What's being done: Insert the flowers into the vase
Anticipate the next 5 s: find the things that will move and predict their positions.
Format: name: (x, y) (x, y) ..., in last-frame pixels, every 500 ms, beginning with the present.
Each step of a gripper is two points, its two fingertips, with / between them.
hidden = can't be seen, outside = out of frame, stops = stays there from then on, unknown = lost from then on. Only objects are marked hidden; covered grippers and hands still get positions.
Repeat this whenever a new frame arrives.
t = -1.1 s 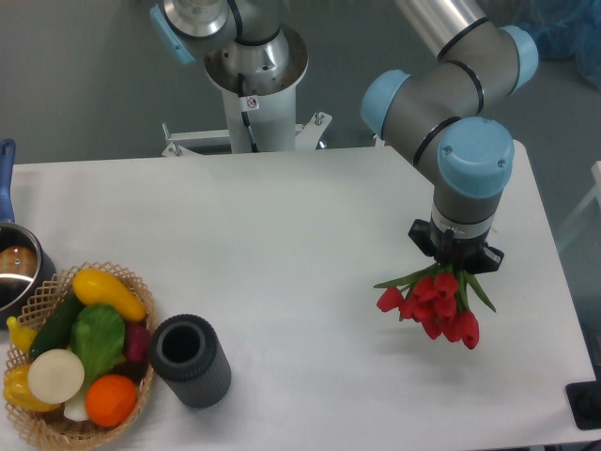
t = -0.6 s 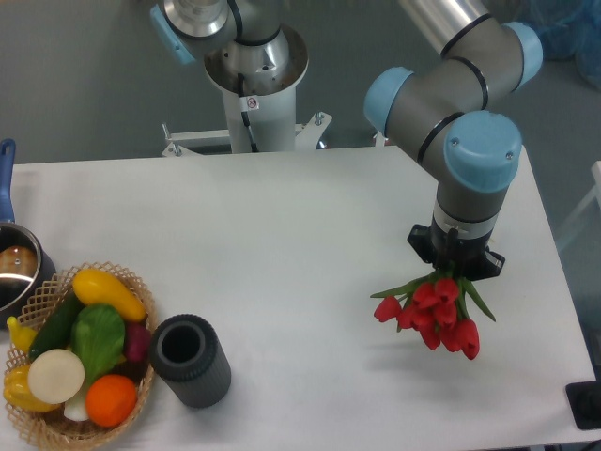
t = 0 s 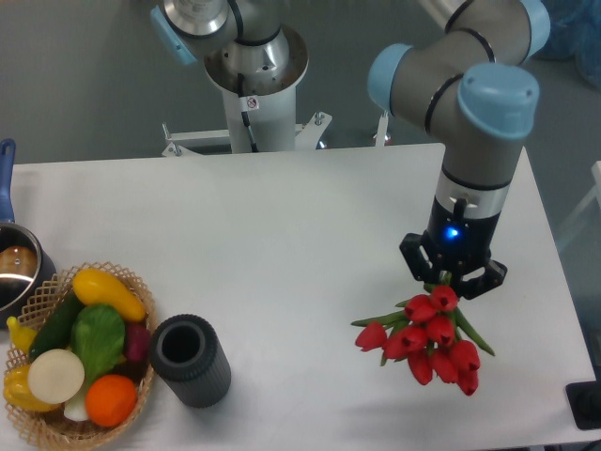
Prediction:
red tulip bouquet: (425, 335) (352, 331) (294, 316) (240, 297) (186, 279) (160, 288) (143, 305) (154, 325) (161, 336) (164, 346) (165, 350)
gripper: (439, 308)/(439, 308) (356, 314)/(356, 314) (306, 312)/(305, 312) (270, 287)/(267, 284) (210, 287)/(207, 283) (170, 298)/(167, 294) (159, 313)/(156, 307) (171, 333)/(167, 327) (177, 337)/(172, 329) (181, 349)/(174, 338) (180, 353)/(171, 339)

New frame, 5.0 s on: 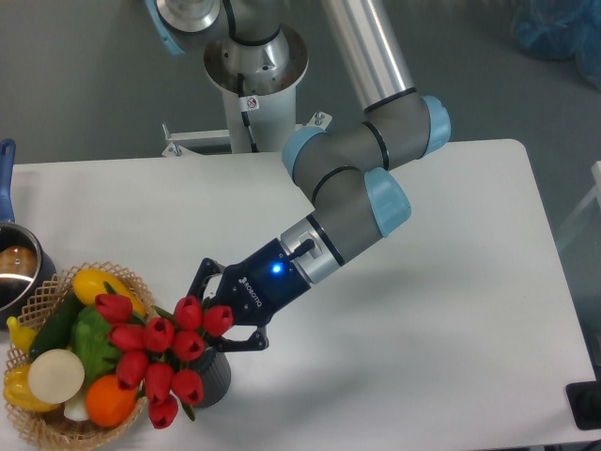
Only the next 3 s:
red tulip bouquet: (165, 350) (163, 343) (158, 339) (151, 341) (146, 344) stops
gripper: (180, 353)/(171, 339) (188, 361)/(172, 336) (206, 364)/(170, 309) (245, 352)/(204, 300) (315, 322)/(266, 284) (407, 296)/(354, 271) (489, 276)/(431, 257)

